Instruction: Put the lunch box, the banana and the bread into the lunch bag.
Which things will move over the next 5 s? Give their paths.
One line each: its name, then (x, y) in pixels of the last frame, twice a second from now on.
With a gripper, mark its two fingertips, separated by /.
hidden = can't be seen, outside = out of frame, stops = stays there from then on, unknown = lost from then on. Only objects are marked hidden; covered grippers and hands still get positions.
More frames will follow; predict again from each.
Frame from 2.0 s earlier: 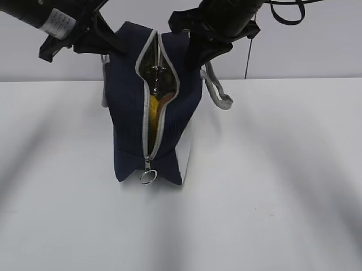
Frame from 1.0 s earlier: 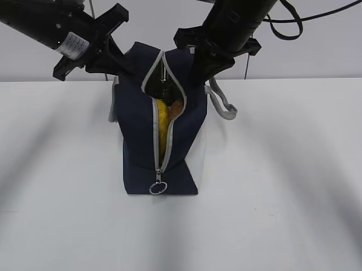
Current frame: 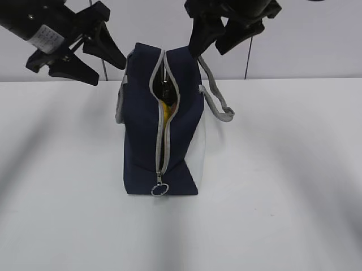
robot's left gripper: (102, 79)/(123, 66) (56, 66)/(81, 55) (45, 54)/(70, 43) (46, 54)/(70, 43) (39, 55)/(64, 47) (39, 56)/(63, 47) (43, 75)/(67, 68) (50, 78)/(74, 71) stops
robot's right gripper: (198, 53)/(220, 50) (185, 53)/(210, 41) (201, 84)/(224, 66) (204, 112)/(227, 93) (204, 129)/(228, 109) (184, 185)/(204, 163) (172, 201)/(192, 178) (165, 210)/(182, 186) (171, 197)/(186, 176) (163, 207)/(174, 187) (159, 210)/(169, 190)

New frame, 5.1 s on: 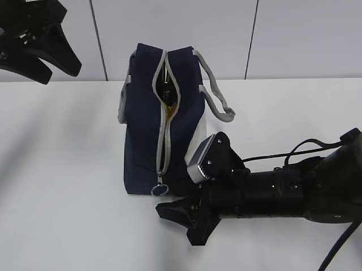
robot's right gripper: (159, 210)/(169, 190) (160, 211)/(170, 191) (157, 209)/(167, 189) (155, 209)/(165, 190) (151, 205)/(161, 186) (151, 199)/(160, 184) (157, 189)/(162, 182) (160, 189)/(160, 188) (159, 183)/(159, 183) (163, 190)/(163, 190) (161, 178)/(161, 178)

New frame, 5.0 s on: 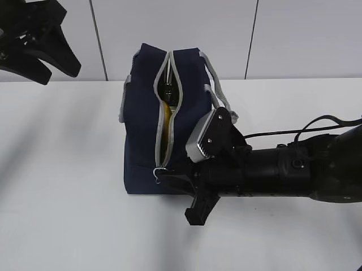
navy lunch bag: (166, 119) (165, 117) (165, 117) (163, 115) (161, 115) (159, 113) (158, 110) (157, 107) (158, 105) stops
robot's left gripper: (51, 78)/(75, 71) (51, 78)/(75, 71) (51, 78)/(74, 72) (51, 79)/(74, 74) (55, 105)/(78, 102) (58, 100)/(80, 97) (65, 100)/(86, 96) (69, 98)/(89, 94) (74, 96)/(94, 91) (86, 96)/(105, 91) (97, 95)/(114, 92)
robot's right gripper: (161, 177)/(161, 177) (160, 162)/(160, 162) (161, 155)/(161, 155) (153, 141)/(153, 141) (149, 127)/(149, 127) (147, 106)/(147, 106) (144, 84)/(144, 84) (145, 62)/(145, 62) (149, 47)/(149, 47) (154, 43)/(154, 43) (150, 37)/(150, 37)

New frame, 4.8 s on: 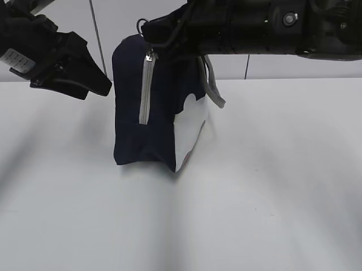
navy lunch bag: (159, 99) (159, 105) (160, 106) (160, 106) (161, 108) (161, 109) (161, 110) (160, 111) (160, 112) (160, 113) (159, 115)
robot's left gripper: (90, 94)/(107, 90) (105, 92)/(121, 90) (112, 101)/(123, 100) (120, 94)/(129, 94) (128, 95)/(130, 95) (131, 101)/(131, 101) (131, 104)/(131, 104) (131, 110)/(131, 110) (129, 112)/(129, 112) (128, 114)/(128, 114) (127, 116)/(127, 116)
robot's right gripper: (150, 31)/(150, 31) (150, 43)/(150, 43) (150, 44)/(150, 44) (150, 44)/(150, 44) (149, 45)/(149, 45) (147, 45)/(147, 45) (153, 27)/(153, 27) (158, 24)/(158, 24) (155, 15)/(155, 15) (162, 24)/(162, 24) (165, 47)/(165, 47)

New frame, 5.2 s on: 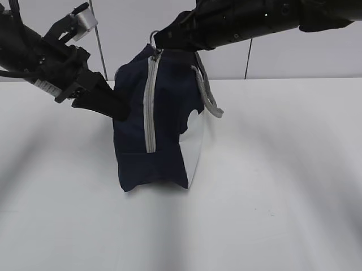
navy lunch bag: (159, 115) (161, 117) (160, 118) (161, 118) (161, 117) (162, 114) (163, 118) (161, 124) stops
robot's left gripper: (127, 116)/(127, 116) (132, 118)/(132, 118) (130, 121)/(130, 121) (130, 121)/(130, 121) (131, 119)/(131, 119) (136, 111)/(136, 111) (134, 116)/(134, 116) (135, 139)/(135, 139) (129, 143)/(129, 143) (125, 106)/(133, 108) (115, 36)/(128, 28)
robot's right gripper: (164, 41)/(164, 41) (162, 26)/(162, 26) (160, 30)/(160, 30) (172, 35)/(172, 35) (169, 30)/(169, 30) (163, 29)/(163, 29) (171, 32)/(171, 32) (171, 29)/(171, 29) stops

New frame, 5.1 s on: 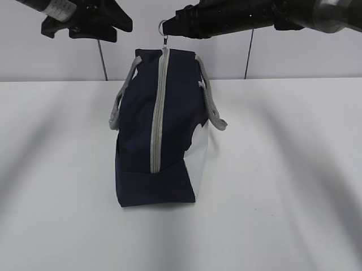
robot's left gripper: (119, 36)/(131, 27) (135, 57)/(146, 46) (135, 56)/(146, 46) (141, 62)/(152, 52) (147, 59)/(148, 58) (149, 57)/(150, 57) (151, 57)/(151, 56) (150, 59)/(151, 59) (148, 60)/(148, 60) (144, 60)/(144, 60) (142, 56)/(143, 56)
robot's right gripper: (171, 28)/(171, 28) (171, 28)/(171, 28) (171, 28)/(171, 28) (171, 28)/(171, 28) (171, 28)/(171, 28) (169, 29)/(169, 29) (169, 29)/(169, 29) (168, 28)/(168, 28) (168, 45)/(168, 45) (165, 47)/(165, 47) (166, 56)/(166, 56)

